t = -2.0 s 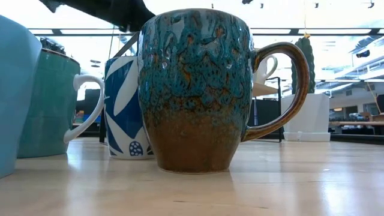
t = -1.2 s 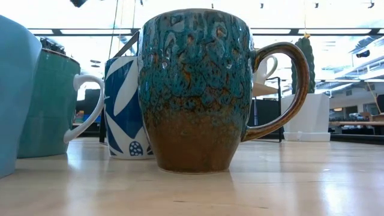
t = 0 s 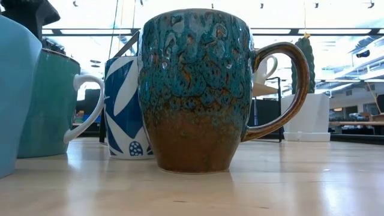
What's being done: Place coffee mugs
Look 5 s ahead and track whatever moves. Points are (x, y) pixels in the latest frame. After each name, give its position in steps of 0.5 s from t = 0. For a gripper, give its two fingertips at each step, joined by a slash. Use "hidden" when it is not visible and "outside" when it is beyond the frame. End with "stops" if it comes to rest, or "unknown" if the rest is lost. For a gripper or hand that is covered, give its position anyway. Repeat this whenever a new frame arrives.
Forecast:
green mug with white handle: (48, 103) (48, 103) (45, 104) (41, 104) (55, 54) (78, 13) (134, 3) (169, 4) (189, 11) (193, 19) (194, 24)
robot's left gripper: (35, 49)/outside (34, 65)/outside (29, 80)/outside (8, 81)/outside (19, 28)/(16, 27) outside outside outside (172, 2)/(170, 3) (177, 13)/(176, 13) (178, 15)/(176, 15)
robot's right gripper: outside outside outside outside outside outside/(279, 1) outside/(254, 0) outside outside outside outside

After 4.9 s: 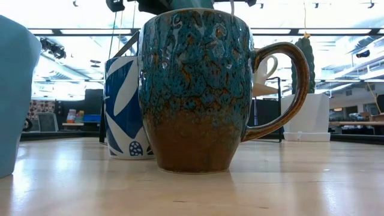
green mug with white handle: (194, 23) (194, 26) (195, 32) hidden hidden hidden hidden hidden hidden hidden hidden
robot's left gripper: (178, 15)/(176, 15) (178, 16)/(176, 17) (176, 22)/(174, 22) (177, 24)/(173, 26) (179, 18)/(170, 20) (176, 23)/(170, 22) (174, 29)/(170, 27) (174, 40)/(171, 37) stops
robot's right gripper: outside (211, 2)/(212, 5) (209, 10)/(210, 13) (208, 20)/(209, 22) (213, 25)/(215, 27) (222, 32)/(224, 34) (228, 37)/(231, 39) (231, 37)/(234, 39) (238, 39)/(242, 41) (245, 37)/(249, 39) (248, 39)/(252, 40)

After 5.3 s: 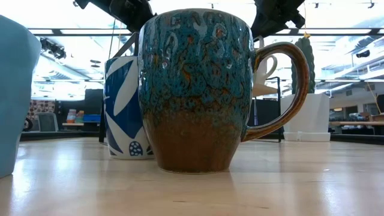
blue and white patterned mug: (137, 108) (137, 108) (137, 108) (137, 108) (137, 108) (137, 108) (137, 108) (137, 108) (138, 108) (139, 105) (142, 100)
robot's left gripper: (174, 38)/(172, 35) (174, 38)/(172, 35) (174, 38)/(172, 35) (174, 38)/(172, 35) (164, 18)/(158, 13) outside (102, 3)/outside (118, 41)/(99, 34) (127, 70)/(110, 69) (116, 68)/(113, 68) (113, 59)/(112, 59)
robot's right gripper: (248, 40)/(252, 41) (248, 40)/(253, 41) (247, 40)/(253, 42) (246, 38)/(254, 41) (256, 14)/(262, 21) (274, 7)/(277, 15) (278, 14)/(278, 22) (274, 10)/(273, 21) (274, 6)/(273, 19) stops

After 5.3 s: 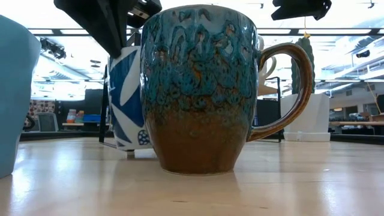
blue and white patterned mug: (143, 98) (175, 54) hidden hidden hidden hidden hidden hidden hidden hidden hidden
teal and brown glazed mug: (206, 89) (220, 86) (223, 85) stops
robot's left gripper: (119, 55)/(119, 55) (149, 14)/(149, 14) outside outside outside (174, 26)/(174, 26) (173, 39)/(173, 39) (171, 42)/(171, 42) (172, 42)/(170, 43) stops
robot's right gripper: (274, 5)/(273, 18) (274, 5)/(272, 18) (274, 5)/(272, 17) (274, 5)/(272, 17) (274, 5)/(272, 17) (274, 6)/(272, 17) (274, 6)/(271, 17) (272, 5)/(271, 16) outside/(268, 10) stops

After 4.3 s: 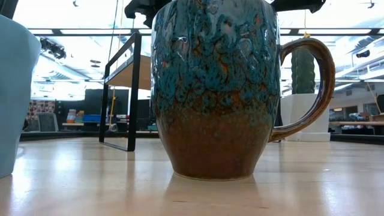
light blue mug: (1, 96) (1, 96) (1, 96) (1, 96) (1, 96) (1, 96) (1, 96) (1, 96) (1, 96) (16, 66) (34, 29)
robot's left gripper: (172, 43)/(169, 43) (174, 43)/(170, 43) (174, 43)/(171, 43) (175, 19)/(171, 17) outside outside outside outside outside outside outside
robot's right gripper: outside/(268, 10) outside/(268, 10) outside/(267, 9) outside/(265, 10) outside/(268, 6) (257, 4)/(258, 12) (238, 5)/(239, 13) (235, 8)/(236, 16) (236, 16)/(237, 24) stops

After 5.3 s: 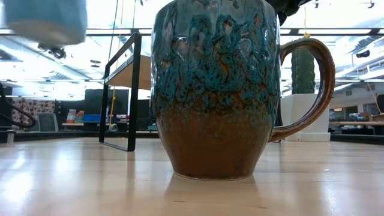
light blue mug: (44, 6) (113, 4) (133, 25) (135, 48) (136, 52) (138, 55) (140, 54) (143, 54) stops
robot's left gripper: outside outside (119, 19)/(118, 18) (120, 47)/(119, 46) (122, 51)/(119, 51) (125, 51)/(122, 51) (128, 49)/(125, 49) (132, 48)/(129, 48) (137, 50)/(128, 49) (135, 39)/(125, 40) (116, 7)/outside
robot's right gripper: (237, 15)/(237, 23) (235, 15)/(236, 23) (237, 12)/(237, 21) (235, 8)/(236, 18) stops

